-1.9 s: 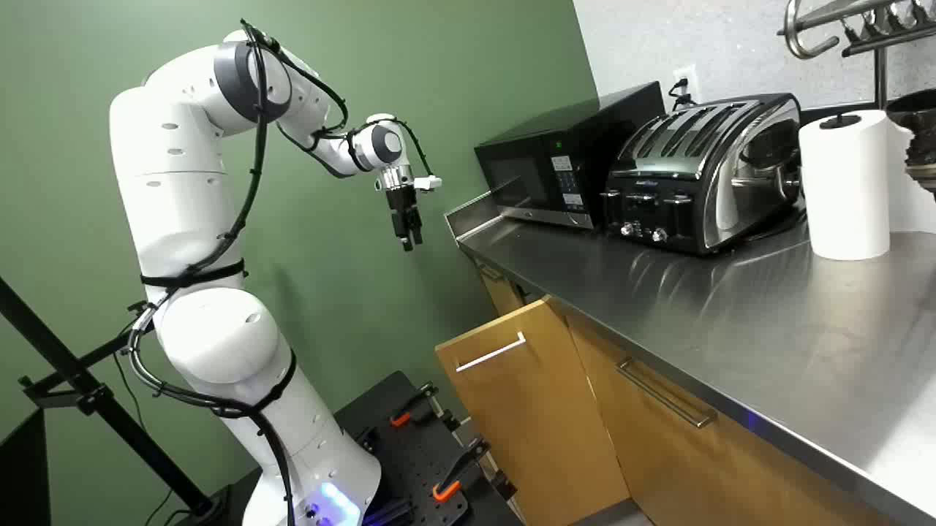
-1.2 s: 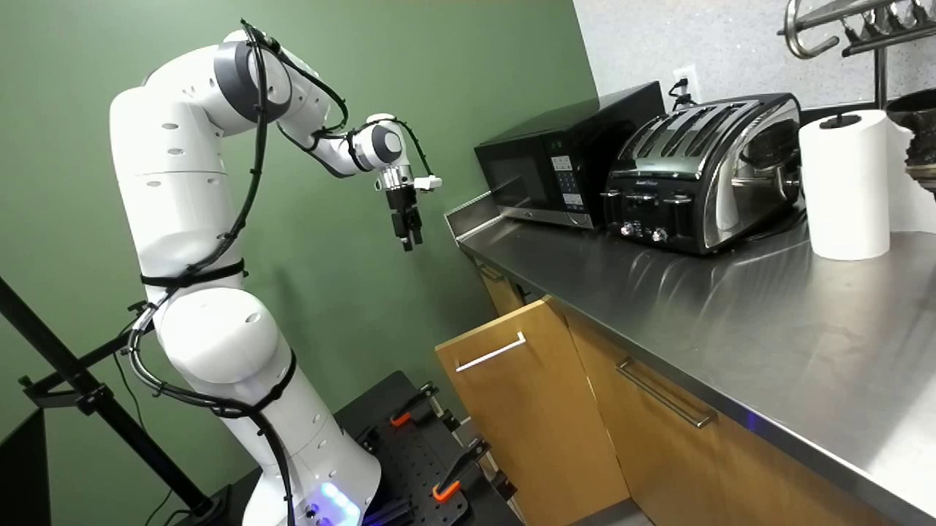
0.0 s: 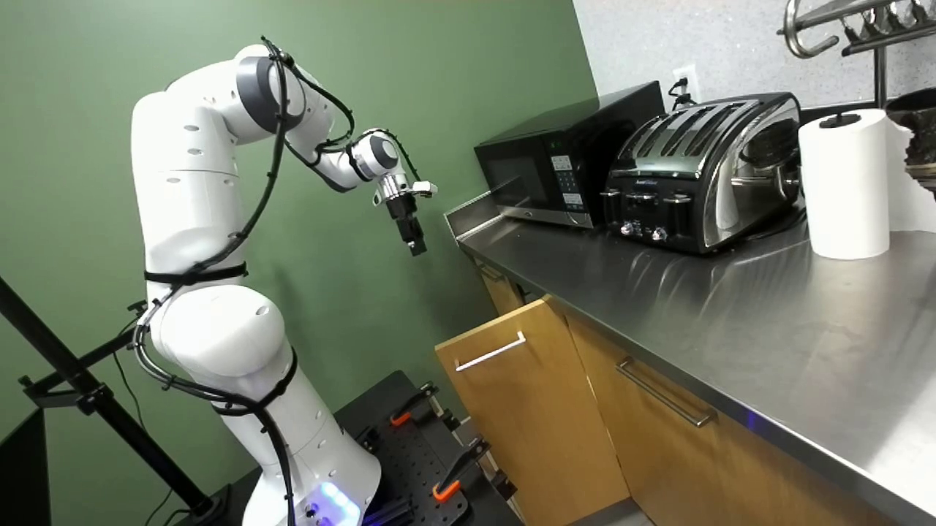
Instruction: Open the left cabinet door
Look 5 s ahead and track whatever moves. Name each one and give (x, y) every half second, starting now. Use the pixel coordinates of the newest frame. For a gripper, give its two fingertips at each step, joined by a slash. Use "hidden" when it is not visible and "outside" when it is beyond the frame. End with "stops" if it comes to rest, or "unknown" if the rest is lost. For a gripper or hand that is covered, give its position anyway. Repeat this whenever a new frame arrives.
gripper: (424, 253)/(418, 256) (423, 278)/(420, 276) (422, 283)/(421, 275) (424, 289)/(427, 271) (436, 285)/(440, 263) (447, 286)/(449, 259) (462, 283)/(460, 255) (464, 283)/(461, 255) (470, 293)/(465, 268) (479, 293)/(473, 270) (481, 293)/(475, 269)

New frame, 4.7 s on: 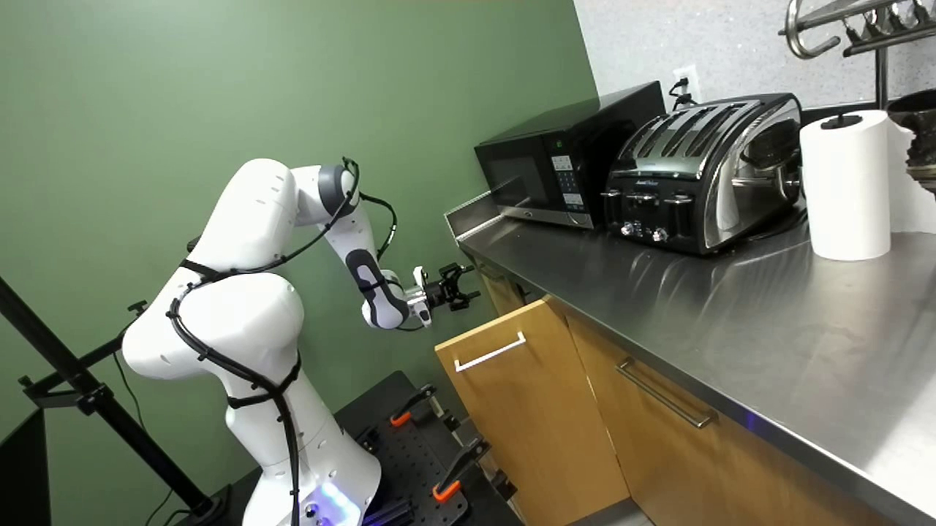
wooden cabinet door with metal handle: (518, 336) (518, 336) (518, 336) (518, 336) (517, 337) (512, 341) (494, 342) (475, 343) stops
gripper: (479, 293)/(473, 270) (485, 293)/(479, 269) (495, 292)/(489, 270) (497, 285)/(495, 276) (496, 280)/(495, 277) (488, 284)/(487, 281) (460, 293)/(459, 290) (428, 309)/(428, 294) (406, 305)/(408, 280) (388, 282)/(390, 257) (386, 251)/(388, 226)

